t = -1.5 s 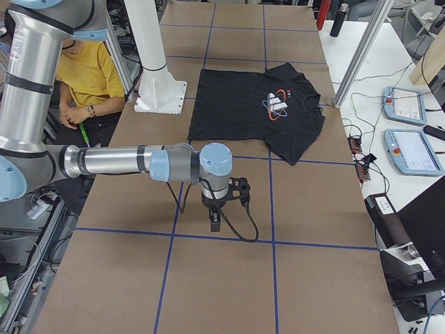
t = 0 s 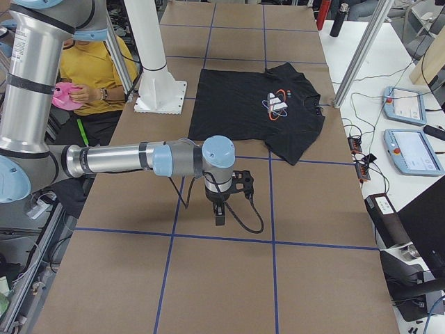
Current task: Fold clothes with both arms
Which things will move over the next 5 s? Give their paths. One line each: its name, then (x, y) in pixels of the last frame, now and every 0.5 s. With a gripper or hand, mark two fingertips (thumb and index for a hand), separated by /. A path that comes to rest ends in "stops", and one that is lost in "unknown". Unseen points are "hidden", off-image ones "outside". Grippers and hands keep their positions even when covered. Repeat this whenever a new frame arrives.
pink plush toy: (64, 95) (66, 91) (67, 87) (67, 86) (65, 88) (64, 89) (65, 89) (71, 88) (75, 88) (81, 88) (80, 88)
human hand on the right: (74, 86)/(69, 92) (75, 82)/(69, 88) (77, 79)/(70, 84) (77, 80)/(71, 85) (76, 84)/(72, 90) (76, 86)/(73, 91) (80, 84)/(74, 89) (87, 83)/(81, 88) (89, 83)/(82, 89) (92, 81)/(86, 83) (93, 80)/(86, 83)
robot's left gripper: outside outside outside outside outside/(275, 4) stops
robot's right gripper: (217, 199)/(219, 222) (225, 191)/(229, 214) (244, 182)/(252, 203) (269, 177)/(279, 198) (284, 162)/(290, 181) (290, 159)/(292, 176) (292, 155)/(293, 170) (294, 152)/(295, 166) (293, 155)/(295, 167) (293, 157)/(294, 164) (295, 157)/(295, 157)

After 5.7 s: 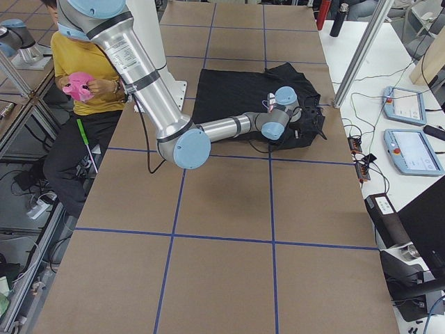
robot's left gripper: outside/(273, 5) outside/(273, 5) (282, 0)/(273, 5) (283, 1)/(275, 6) (288, 15)/(283, 20) (292, 37)/(291, 42) (290, 52)/(290, 59) (288, 59)/(288, 65) (288, 61)/(288, 67) stops
robot's right gripper: (300, 134)/(300, 134) (298, 114)/(298, 114) (295, 111)/(295, 112) (298, 105)/(296, 113) (299, 112)/(299, 126) (290, 143)/(292, 160) (280, 170)/(284, 190) (279, 172)/(283, 193) stops

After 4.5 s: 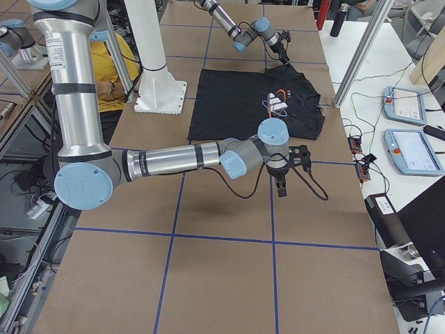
robot's left gripper: (288, 63)/(288, 67) (289, 65)/(289, 66) (291, 64)/(291, 64) (294, 62)/(294, 62) (288, 76)/(288, 76) (287, 84)/(287, 84) (290, 84)/(290, 84) (290, 81)/(292, 84) (280, 69)/(279, 74) (258, 53)/(254, 55) (238, 50)/(234, 53)
robot's right gripper: (279, 173)/(282, 194) (279, 173)/(282, 194) (279, 173)/(282, 194) (279, 173)/(282, 194) (279, 174)/(282, 195) (279, 174)/(282, 195) (279, 174)/(282, 195) (279, 172)/(282, 193) (276, 155)/(278, 175) (254, 133)/(252, 152) (223, 124)/(219, 141)

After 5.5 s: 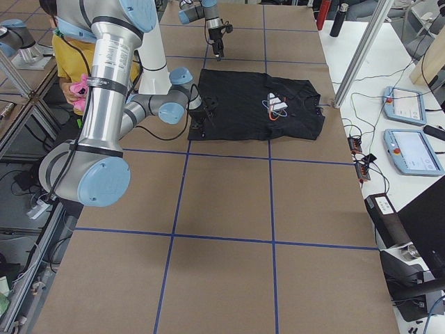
pink plush toy: (84, 93) (82, 103) (80, 113) (79, 123) (79, 123) (83, 118) (90, 111) (95, 105) (92, 106) (89, 106) (85, 102)
human hand on the left: (76, 85)/(81, 97) (76, 94)/(75, 106) (76, 103)/(69, 114) (76, 111)/(63, 122) (76, 112)/(63, 122) (76, 113)/(66, 122) (76, 115)/(71, 122) (76, 116)/(75, 121) (72, 109)/(71, 116) (70, 103)/(69, 112) (71, 98)/(72, 111)
robot's left gripper: (222, 59)/(219, 63) (210, 65)/(207, 69) (207, 67)/(204, 71) (205, 69)/(203, 73) stops
robot's right gripper: (209, 122)/(204, 137) (201, 122)/(197, 137) (201, 122)/(196, 136) (201, 121)/(196, 136) (201, 121)/(196, 136) (201, 120)/(196, 135) (200, 121)/(196, 136) (197, 120)/(192, 135) (193, 128)/(187, 142) (191, 131)/(186, 143) (189, 133)/(186, 141)

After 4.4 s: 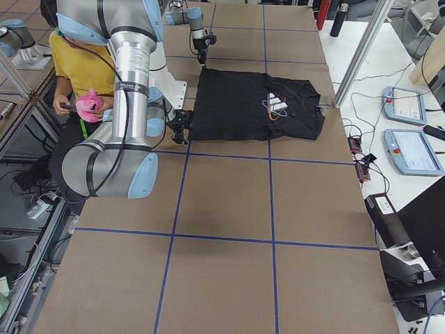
black printed t-shirt: (256, 107) (256, 107) (256, 107) (256, 107) (256, 107) (254, 106) (243, 101) (239, 100) (236, 99) (238, 99) (243, 100)
pink plush toy: (90, 106) (86, 103) (82, 100) stops
human hand on the left: (70, 104)/(68, 112) (71, 99)/(71, 111) (72, 95)/(74, 110) (72, 93)/(74, 109) (71, 94)/(74, 110) stops
human hand on the right: (99, 99)/(91, 111) (95, 96)/(87, 109) (91, 94)/(83, 107) (89, 92)/(81, 105) (90, 93)/(82, 107) (92, 94)/(84, 111) (93, 93)/(86, 105) outside outside outside outside
robot's left gripper: (205, 71)/(205, 71) (205, 70)/(205, 70) (205, 70)/(205, 70) (205, 69)/(205, 69) (205, 69)/(205, 69) (205, 68)/(205, 68) (196, 54)/(196, 54) (185, 40)/(185, 40) (191, 43)/(191, 43) (215, 50)/(215, 50) (236, 49)/(236, 49)
robot's right gripper: (192, 132)/(187, 144) (189, 132)/(186, 140) (191, 134)/(189, 141) (191, 135)/(189, 141) (191, 137)/(189, 140) (192, 136)/(191, 136) (188, 119)/(188, 120) (168, 101)/(168, 101) (174, 90)/(174, 91) (195, 90)/(195, 91) (214, 94)/(214, 94)

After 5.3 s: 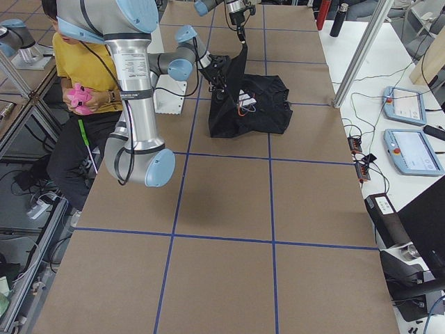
black printed t-shirt: (246, 100) (250, 100) (254, 100) (257, 100) (258, 101) (259, 102) (259, 102) stops
pink plush toy: (81, 99) (81, 99) (81, 99) (81, 98) (78, 92) (75, 86) (75, 85) (79, 92) (78, 90) (77, 89) (66, 81)
human hand on the left: (71, 97)/(74, 110) (71, 97)/(75, 111) (72, 97)/(76, 112) (71, 97)/(75, 110) (70, 94)/(73, 106) (68, 91)/(71, 101) (68, 91)/(71, 100) (71, 97)/(73, 105) (69, 96)/(72, 105) (67, 95)/(70, 105) (61, 90)/(67, 99)
human hand on the right: (91, 93)/(83, 104) (92, 93)/(84, 105) (92, 94)/(84, 106) (92, 95)/(84, 107) (90, 97)/(83, 109) (89, 99)/(82, 111) (89, 101)/(82, 112) (94, 100)/(86, 111) (92, 100)/(83, 112) (91, 100)/(81, 113) (89, 105)/(80, 116)
robot's left gripper: (246, 49)/(246, 49) (262, 49)/(262, 49) (273, 51)/(273, 51) (280, 55)/(280, 55) (286, 66)/(286, 66) (284, 70)/(284, 70) (284, 70)/(284, 70) (286, 68)/(286, 68) (287, 67)/(286, 67) (286, 59)/(282, 66) (269, 50)/(264, 56)
robot's right gripper: (228, 94)/(228, 94) (250, 95)/(250, 95) (269, 96)/(268, 96) (283, 100)/(283, 101) (289, 114)/(289, 115) (289, 123)/(289, 123) (289, 124)/(289, 124) (290, 125)/(289, 125) (289, 125)/(289, 126) (290, 115)/(286, 125) (284, 110)/(280, 123)

